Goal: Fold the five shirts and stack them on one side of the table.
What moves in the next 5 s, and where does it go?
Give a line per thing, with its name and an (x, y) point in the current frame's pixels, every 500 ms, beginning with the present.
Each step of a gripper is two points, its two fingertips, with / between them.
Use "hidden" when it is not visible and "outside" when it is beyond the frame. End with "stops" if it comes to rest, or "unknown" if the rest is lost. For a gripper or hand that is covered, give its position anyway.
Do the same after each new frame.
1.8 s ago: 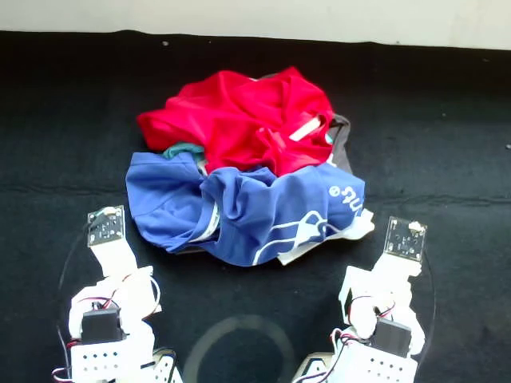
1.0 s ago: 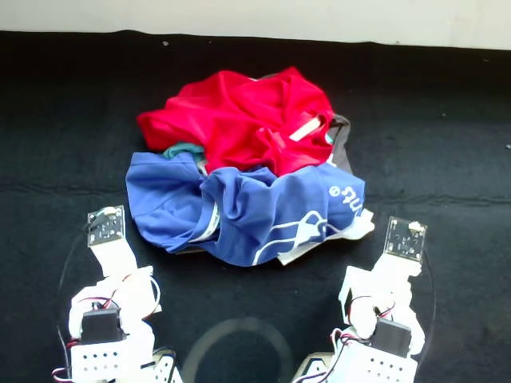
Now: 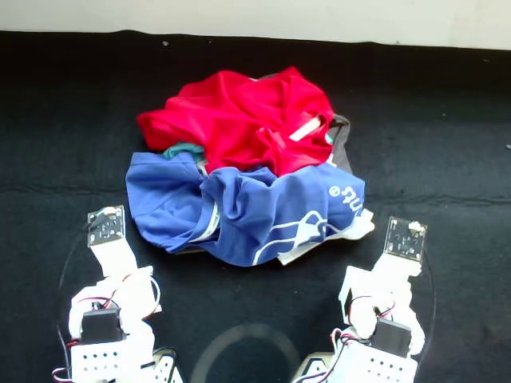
red shirt: (244, 121) (244, 121) (244, 121) (244, 121) (244, 121) (244, 121) (244, 121) (234, 114) (169, 116) (91, 138) (83, 142)
blue shirt: (242, 207) (242, 207) (242, 207) (242, 207) (242, 207) (242, 207) (242, 206) (232, 196) (156, 191) (62, 209) (58, 217)
left gripper: (131, 278)/(141, 276) (131, 278)/(141, 276) (136, 251)/(160, 251) (137, 232)/(169, 233) (126, 196)/(166, 195) (169, 186)/(206, 188) (212, 177)/(245, 180) (201, 154)/(224, 158) (146, 130)/(156, 132) outside outside

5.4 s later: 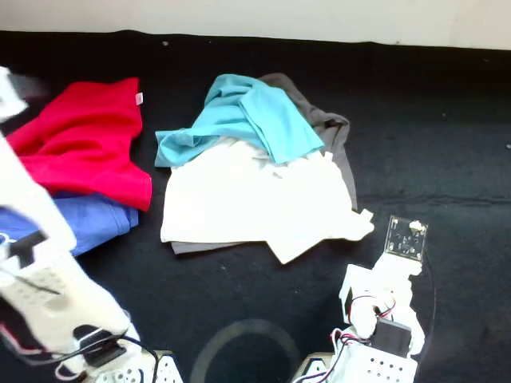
turquoise shirt: (242, 124) (242, 124) (242, 124) (207, 120) (120, 108) (61, 103) (43, 109) stops
white shirt: (262, 199) (262, 199) (262, 199) (218, 190) (109, 170) (41, 167) (35, 191) stops
left gripper: (8, 104)/(46, 87) (89, 124)/(121, 116) (170, 145)/(197, 145) (219, 157)/(242, 162) outside outside outside outside (86, 104)/(127, 93) (234, 127)/(272, 133) (260, 138)/(299, 142)
right gripper: (372, 284)/(362, 282) (372, 284)/(362, 282) (372, 284)/(362, 282) (372, 284)/(362, 282) (372, 284)/(362, 282) (373, 280)/(363, 277) (377, 269)/(366, 266) (381, 233)/(371, 233) (403, 196)/(393, 196) (416, 202)/(406, 201) (435, 225)/(426, 222)

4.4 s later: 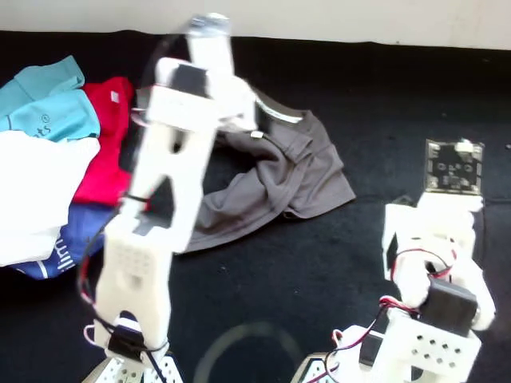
left gripper: (229, 125)/(267, 131) (255, 136)/(294, 140) (281, 146)/(321, 150) (281, 148)/(320, 152) (282, 155)/(290, 157) (254, 142)/(262, 144) (187, 157)/(195, 159) (151, 205)/(163, 207) (153, 208)/(173, 210) (156, 210)/(183, 214) (158, 206)/(184, 209)
right gripper: (412, 198)/(402, 196) (432, 221)/(422, 217) (451, 243)/(442, 239) (451, 243)/(442, 239) (451, 243)/(442, 239) (451, 243)/(442, 239) (445, 240)/(436, 235) (433, 232)/(424, 228) (426, 227)/(416, 224) (419, 222)/(409, 220) (412, 223)/(403, 220)

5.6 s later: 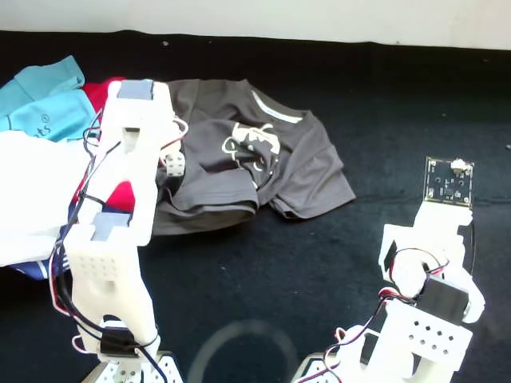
dark grey shirt: (235, 158) (234, 160) (233, 161) (232, 162) (231, 163) (231, 162) (237, 159) (267, 164) (283, 181) (289, 199) (295, 217)
left gripper: (161, 189)/(171, 191) (164, 190)/(181, 194) (149, 199)/(164, 202) (135, 208)/(146, 210) (123, 215)/(133, 217) (122, 210)/(132, 211) (125, 179)/(134, 180) (150, 154)/(159, 155) (159, 165)/(168, 166) (158, 193)/(167, 195) (157, 221)/(166, 224)
right gripper: (406, 233)/(397, 231) (406, 233)/(397, 231) (374, 193)/(361, 193) (343, 154)/(326, 155) (315, 126)/(295, 128) (309, 137)/(290, 141) (326, 124)/(317, 126) (377, 124)/(368, 122) (404, 153)/(395, 150) (411, 194)/(401, 191) (417, 236)/(408, 232)

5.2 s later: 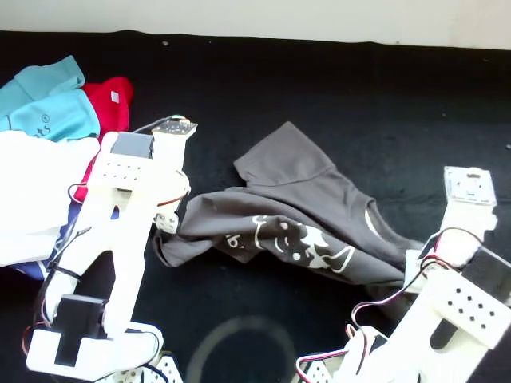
dark grey shirt: (297, 224) (301, 229) (301, 229) (301, 229) (302, 229) (303, 227) (317, 191) (331, 162) (339, 160) (342, 162) (339, 182)
left gripper: (157, 232)/(166, 235) (157, 232)/(166, 235) (157, 231)/(166, 235) (157, 231)/(166, 235) (157, 233)/(166, 236) (157, 227)/(166, 231) (156, 167)/(167, 170) (142, 119)/(153, 122) (109, 105)/(120, 110) (92, 137)/(102, 144) (70, 164)/(81, 172)
right gripper: (420, 253)/(410, 248) (407, 173)/(386, 171) (350, 135)/(327, 137) (302, 142)/(281, 145) (297, 144)/(284, 147) (304, 139)/(295, 141) (373, 79)/(363, 79) (448, 36)/(437, 35) (509, 34)/(499, 37) (509, 87)/(506, 90) (509, 144)/(509, 148)

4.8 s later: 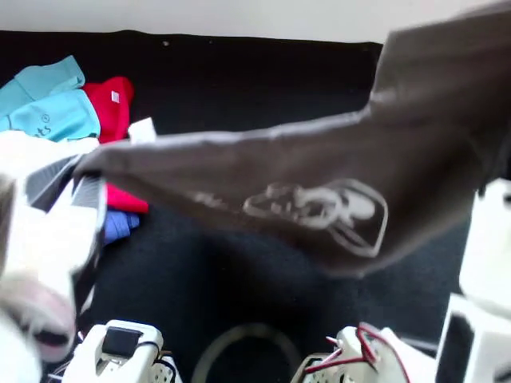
dark grey shirt: (343, 164) (332, 209) (327, 219) (326, 204) (318, 253) (309, 217) (300, 183) (288, 175) (279, 191) (278, 205) (278, 211)
left gripper: (81, 156)/(92, 164) (53, 175)/(64, 184) (48, 185)/(58, 194) (57, 190)/(68, 198) (49, 210)/(60, 221) (73, 168)/(85, 175) (123, 117)/(134, 121) (160, 94)/(169, 97) (168, 113)/(178, 115) (168, 140)/(178, 142) (163, 158)/(172, 160)
right gripper: (509, 120)/(509, 122) (509, 181)/(509, 186) (509, 182)/(509, 188) (509, 142)/(509, 148) (509, 225)/(509, 233) (509, 106)/(507, 112) (469, 45)/(461, 47) (414, 48)/(405, 48) (376, 96)/(366, 96) (371, 129)/(362, 129) (374, 139)/(366, 137)

